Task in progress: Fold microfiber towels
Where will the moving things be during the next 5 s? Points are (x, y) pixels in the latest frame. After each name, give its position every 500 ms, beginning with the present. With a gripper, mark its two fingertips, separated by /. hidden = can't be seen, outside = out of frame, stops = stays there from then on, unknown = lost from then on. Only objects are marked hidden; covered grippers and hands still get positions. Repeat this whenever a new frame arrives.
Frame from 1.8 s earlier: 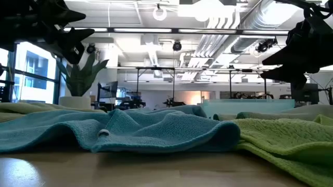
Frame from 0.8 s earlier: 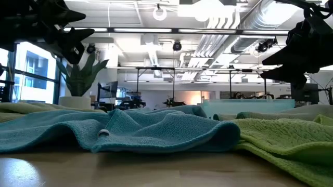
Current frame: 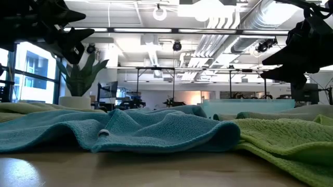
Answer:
robot's left gripper: (93, 23)/(85, 10) (100, 32)/(96, 20) (86, 16)/(76, 0) (81, 1)/outside outside outside outside (140, 13)/outside (94, 64)/(100, 54) (16, 66)/(17, 64) (71, 78)/(73, 77)

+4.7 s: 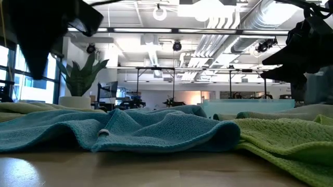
pale green towel: (42, 113) (42, 113) (42, 113) (34, 110) (37, 111) stops
robot's left gripper: (36, 71)/(37, 70) (74, 92)/(76, 91) (65, 116)/(67, 117) (50, 107)/(53, 108) (70, 67)/(73, 60) outside outside outside outside (75, 17)/(79, 3) (158, 29)/(166, 16)
robot's right gripper: (262, 64)/(260, 76) (262, 64)/(260, 75) (262, 64)/(260, 76) (262, 64)/(260, 76) (262, 64)/(260, 76) (262, 64)/(261, 76) (262, 64)/(261, 75) (262, 64)/(261, 75) (262, 64)/(261, 75) (262, 64)/(261, 75) (257, 54)/(258, 70)

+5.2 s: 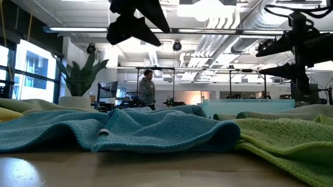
lime green towel: (291, 145) (291, 145) (291, 145) (291, 145) (291, 145) (306, 143) (318, 140) (318, 140) (318, 140) hidden hidden
sage green towel: (281, 118) (281, 118) (281, 118) (282, 118) (282, 118) (301, 120) (313, 123) stops
robot's left gripper: (160, 36)/(168, 24) (168, 23)/(175, 8) outside outside outside outside outside outside outside outside outside
robot's right gripper: (255, 56)/(258, 71) (256, 24)/(254, 42) (250, 39)/(253, 53) (255, 68)/(258, 81) (291, 130)/(300, 134) outside outside outside outside outside outside

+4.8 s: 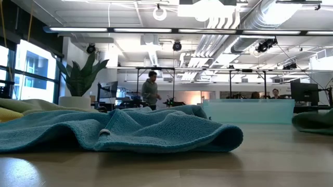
robot's left gripper: outside outside outside outside outside outside outside outside (45, 4)/outside outside outside
robot's right gripper: outside outside/(294, 2) (223, 24)/(235, 39) (182, 94)/(195, 99) (162, 114)/(175, 118) (157, 104)/(167, 107) (145, 62)/(152, 73) (146, 42)/(161, 62) (148, 48)/(172, 70) (90, 60)/(136, 88) (72, 108)/(135, 125)

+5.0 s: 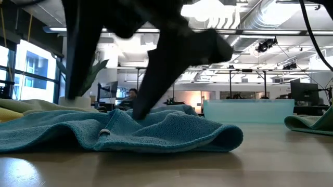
blue microfiber towel: (118, 132) (120, 132) (121, 132) (122, 132) (144, 125) (166, 118) (173, 133) (164, 142) (164, 142) (164, 143) (171, 137)
robot's right gripper: (72, 108)/(135, 125) (96, 152)/(145, 152) (170, 163)/(193, 148) (188, 165)/(198, 157) (200, 108)/(200, 108) (210, 83)/(210, 83) (210, 76)/(215, 87) (211, 81)/(219, 93) (190, 138)/(240, 144) (252, 170)/(287, 158) (321, 170)/(323, 168)

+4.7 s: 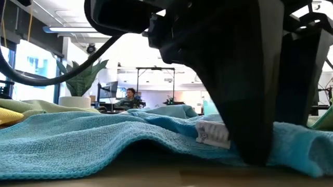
blue microfiber towel: (164, 143) (176, 133) (187, 123) (198, 113) (205, 106) (207, 103) (206, 103) (208, 103) (194, 98) (142, 90) (126, 89)
robot's left gripper: outside outside outside outside (121, 43)/(96, 37) (166, 52)/(147, 45) (180, 96)/(171, 101) (174, 116)/(167, 121) (153, 96)/(151, 96) (117, 56)/(117, 56) (118, 35)/(113, 29)
robot's right gripper: (270, 171)/(298, 159) (321, 136)/(322, 136) (250, 30)/(250, 30) (251, 17)/(251, 17) (252, 3)/(252, 3) outside outside outside outside (223, 7)/(223, 7) (202, 22)/(202, 22)

